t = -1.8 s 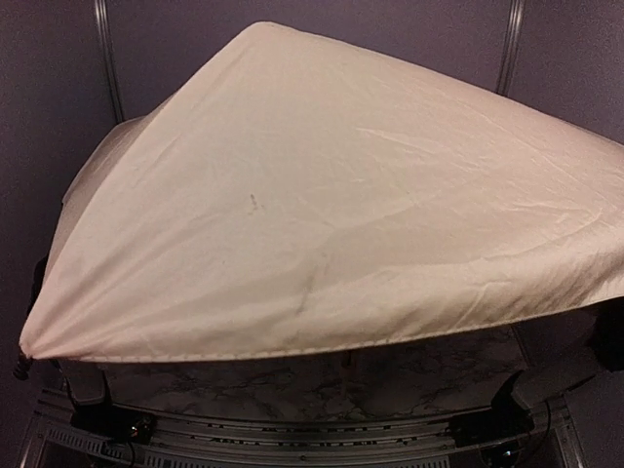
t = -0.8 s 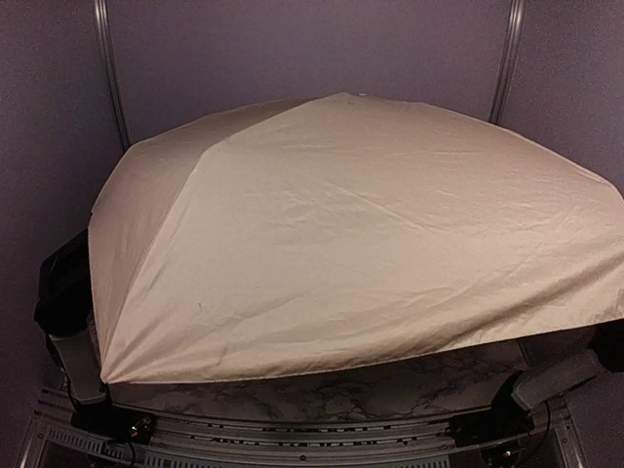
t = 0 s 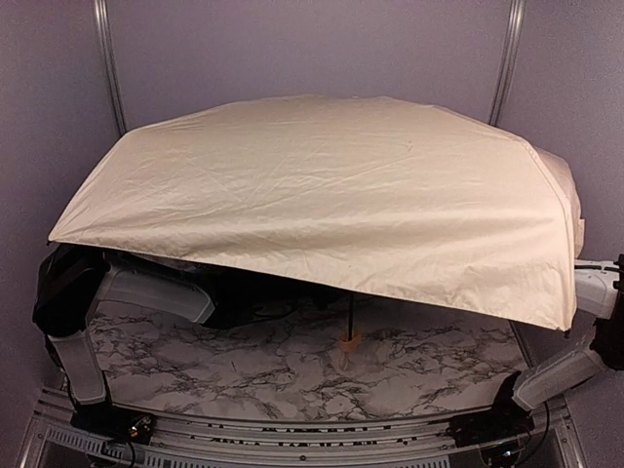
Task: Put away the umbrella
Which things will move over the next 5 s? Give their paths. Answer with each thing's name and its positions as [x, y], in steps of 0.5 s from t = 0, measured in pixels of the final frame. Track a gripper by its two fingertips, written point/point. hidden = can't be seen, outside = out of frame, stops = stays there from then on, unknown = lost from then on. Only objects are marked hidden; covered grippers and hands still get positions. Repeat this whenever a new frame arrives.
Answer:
beige umbrella: [327, 210] [335, 198] [327, 185] [333, 188] [334, 223] [345, 230] [354, 206] [351, 189] [353, 176] [356, 179] [355, 188]
robot's left gripper: [363, 276]/[364, 276] [365, 295]/[365, 297] [366, 294]/[365, 295] [368, 300]/[368, 301] [367, 292]/[367, 293] [364, 281]/[375, 292] [357, 280]/[359, 280] [367, 292]/[367, 292] [374, 294]/[375, 295] [375, 296]/[375, 297] [368, 289]/[369, 290]
robot's right gripper: [351, 166]/[353, 166] [360, 155]/[372, 149] [360, 186]/[358, 169] [356, 179]/[349, 159] [341, 157]/[340, 156] [349, 139]/[350, 139] [340, 151]/[343, 151] [356, 148]/[372, 146] [359, 159]/[374, 148] [351, 146]/[360, 133] [332, 147]/[351, 137]

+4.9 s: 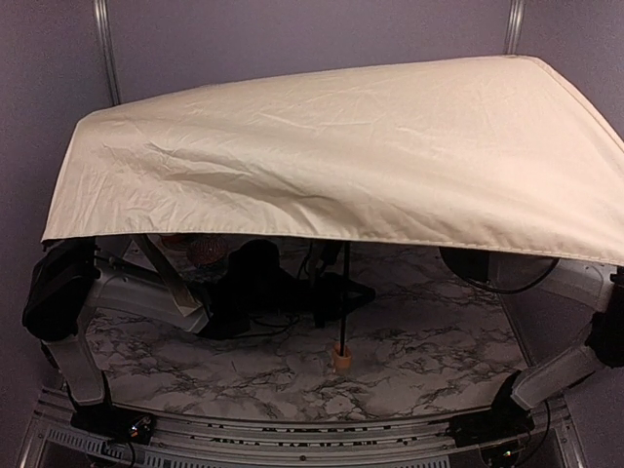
beige umbrella: [356, 182] [353, 202] [350, 210] [349, 199] [347, 187] [350, 171] [353, 165] [342, 194] [351, 181] [346, 200] [341, 203]
robot's left gripper: [373, 292]/[373, 293] [359, 286]/[360, 287] [354, 280]/[367, 291] [347, 264]/[360, 287] [349, 247]/[359, 268] [370, 264]/[370, 264] [363, 262]/[364, 263] [354, 257]/[356, 258] [352, 249]/[371, 267] [356, 231]/[365, 248] [374, 247]/[374, 248]
robot's right gripper: [339, 142]/[353, 132] [339, 152]/[351, 149] [349, 149]/[352, 148] [354, 129]/[354, 127] [357, 111]/[356, 111] [359, 107]/[358, 107] [364, 107]/[368, 107] [349, 123]/[358, 122] [359, 120]/[361, 120] [357, 115]/[356, 114] [355, 114]/[353, 114]

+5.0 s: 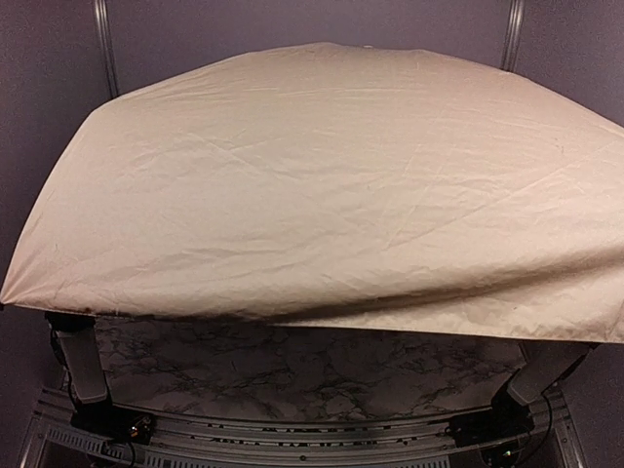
beige umbrella: [341, 203] [341, 219] [356, 200] [355, 205] [353, 213] [350, 227] [345, 220] [341, 237] [340, 233] [342, 236] [343, 250]
robot's left gripper: [373, 247]/[374, 248] [366, 248]/[367, 250] [362, 250]/[363, 251] [364, 253]/[365, 254] [366, 253]/[367, 255] [365, 254]/[366, 255] [342, 264]/[343, 265] [333, 269]/[334, 270] [331, 272]/[332, 273] [335, 273]/[336, 274] [339, 270]/[340, 271]
robot's right gripper: [355, 114]/[353, 113] [369, 112]/[372, 109] [355, 116]/[362, 112] [356, 115]/[361, 112] [364, 106]/[367, 103] [362, 109]/[364, 107] [338, 141]/[343, 138] [327, 180]/[333, 177] [331, 189]/[337, 187] [335, 193]/[340, 191] [332, 201]/[338, 200]

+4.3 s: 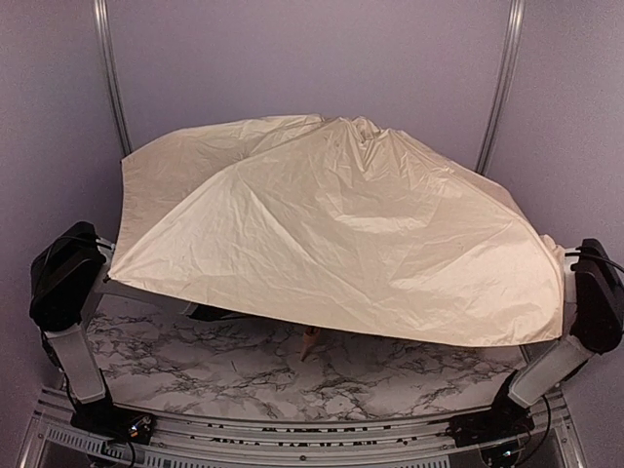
beige umbrella: [341, 232] [342, 246] [350, 250] [390, 211] [429, 173] [393, 194] [379, 210] [382, 219] [358, 271] [349, 297] [431, 203]
robot's left gripper: [334, 271]/[335, 273] [335, 275]/[336, 277] [339, 239]/[340, 240] [337, 242]/[345, 252] [318, 291]/[327, 308] [339, 214]/[365, 240] [357, 233]/[371, 247] [377, 249]/[379, 251] [354, 259]/[355, 261] [341, 262]/[343, 263] [321, 291]/[334, 309]
robot's right gripper: [332, 191]/[338, 189] [333, 196]/[339, 195] [322, 227]/[327, 225] [344, 200]/[350, 199] [412, 148]/[417, 146] [375, 146]/[379, 144] [366, 148]/[371, 146] [367, 156]/[372, 154] [346, 222]/[351, 219] [331, 249]/[335, 245] [413, 168]/[419, 165]

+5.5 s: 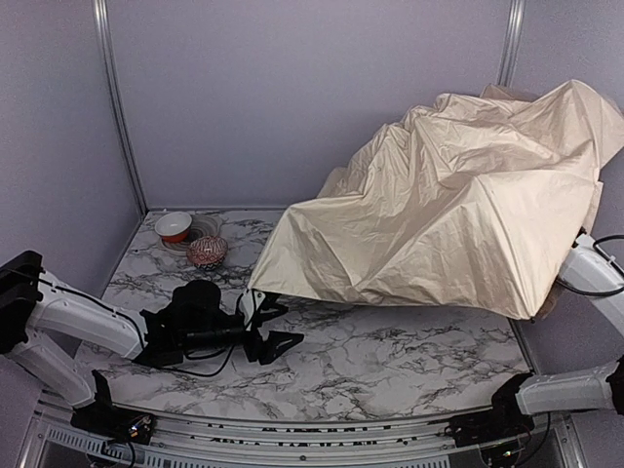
beige umbrella: [456, 209] [463, 187] [399, 195] [379, 209] [354, 229] [327, 277] [319, 301] [317, 311] [315, 309] [330, 280] [376, 241]
robot's left gripper: [287, 311]/[303, 338] [277, 324]/[289, 358] [261, 235]/[291, 264] [268, 217]/[295, 247] [285, 182]/[311, 209] [310, 254]/[322, 265] [299, 285]/[299, 286] [301, 293]/[301, 293] [302, 286]/[303, 288] [264, 207]/[281, 227] [311, 286]/[335, 302]
robot's right gripper: [438, 170]/[445, 165] [456, 160]/[463, 155] [425, 189]/[427, 182] [399, 194]/[401, 188] [382, 210]/[384, 204] [353, 269]/[363, 245] [357, 285]/[377, 246] [345, 289]/[353, 265] [349, 300]/[352, 293] [361, 261]/[366, 254] [389, 196]/[398, 192]

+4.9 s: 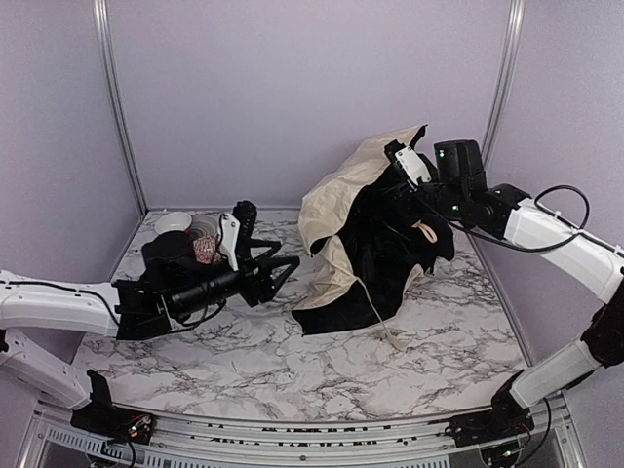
beige umbrella: [374, 238] [380, 249] [385, 259] [382, 265] [380, 273] [381, 275] [386, 245] [371, 255] [339, 310] [322, 323] [304, 336]
robot's left gripper: [280, 246]/[299, 261] [328, 303]/[356, 312] [342, 307]/[371, 314] [351, 320]/[360, 322] [356, 323]/[356, 323] [338, 344]/[338, 344] [302, 351]/[302, 351] [295, 294]/[295, 294] [311, 248]/[311, 248] [307, 268]/[307, 268] [261, 195]/[290, 217]
robot's right gripper: [384, 198]/[392, 193] [386, 243]/[394, 240] [389, 242]/[398, 241] [388, 245]/[397, 243] [383, 270]/[394, 267] [381, 288]/[389, 285] [397, 242]/[398, 241] [390, 239]/[391, 236] [350, 354]/[349, 351] [332, 368]/[332, 365] [312, 373]/[311, 371]

